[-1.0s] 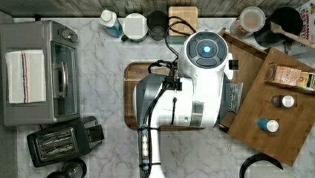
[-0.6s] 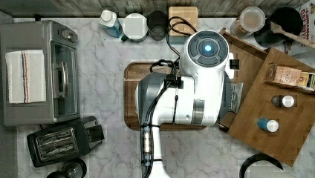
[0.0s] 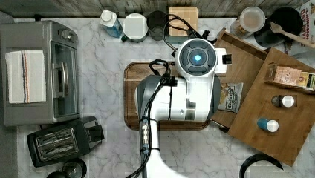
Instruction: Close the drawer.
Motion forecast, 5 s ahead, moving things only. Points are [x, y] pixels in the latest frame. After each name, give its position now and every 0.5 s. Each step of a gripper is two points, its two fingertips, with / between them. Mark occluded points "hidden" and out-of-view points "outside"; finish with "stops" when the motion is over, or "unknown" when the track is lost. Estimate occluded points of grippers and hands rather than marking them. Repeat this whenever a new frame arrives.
wooden drawer: [231, 82] [231, 82] [231, 82] [231, 82] [231, 82] [232, 83] [242, 88] [255, 94] [268, 101] [271, 102] [272, 103]
gripper: [190, 69]/[186, 66] [184, 65]/[180, 62] [182, 65]/[179, 63] [181, 64]/[178, 62] [181, 65]/[178, 63] [185, 63]/[182, 61] [199, 68]/[196, 66] [221, 78]/[218, 76] [234, 85]/[230, 83] [237, 80]/[233, 78] [236, 80]/[233, 78]

